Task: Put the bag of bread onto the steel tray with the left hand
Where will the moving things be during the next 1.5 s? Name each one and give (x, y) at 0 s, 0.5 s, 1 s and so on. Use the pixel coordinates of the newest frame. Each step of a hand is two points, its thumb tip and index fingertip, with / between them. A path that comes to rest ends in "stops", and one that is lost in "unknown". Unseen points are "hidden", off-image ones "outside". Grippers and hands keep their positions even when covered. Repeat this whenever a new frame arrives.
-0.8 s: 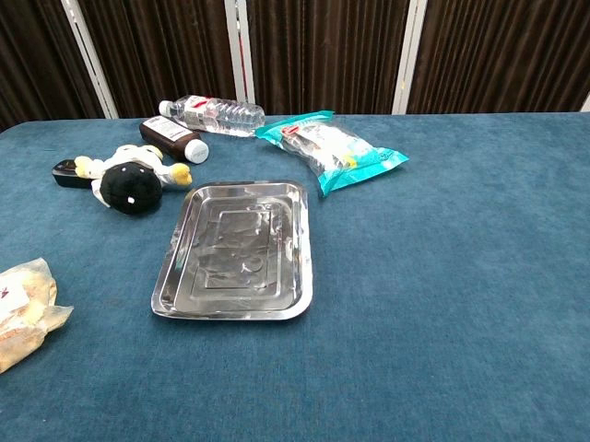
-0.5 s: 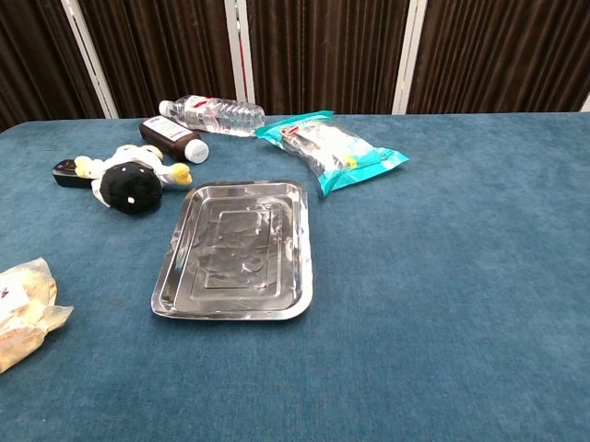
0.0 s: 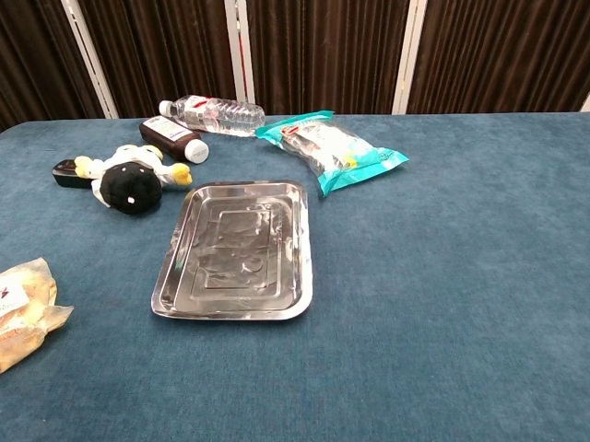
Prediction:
clear bag of bread: (13, 315) (13, 310) (47, 206) (189, 257)
left robot hand: outside (0, 311)/(9, 267) (50, 210)/(52, 168) (153, 209)/(177, 116)

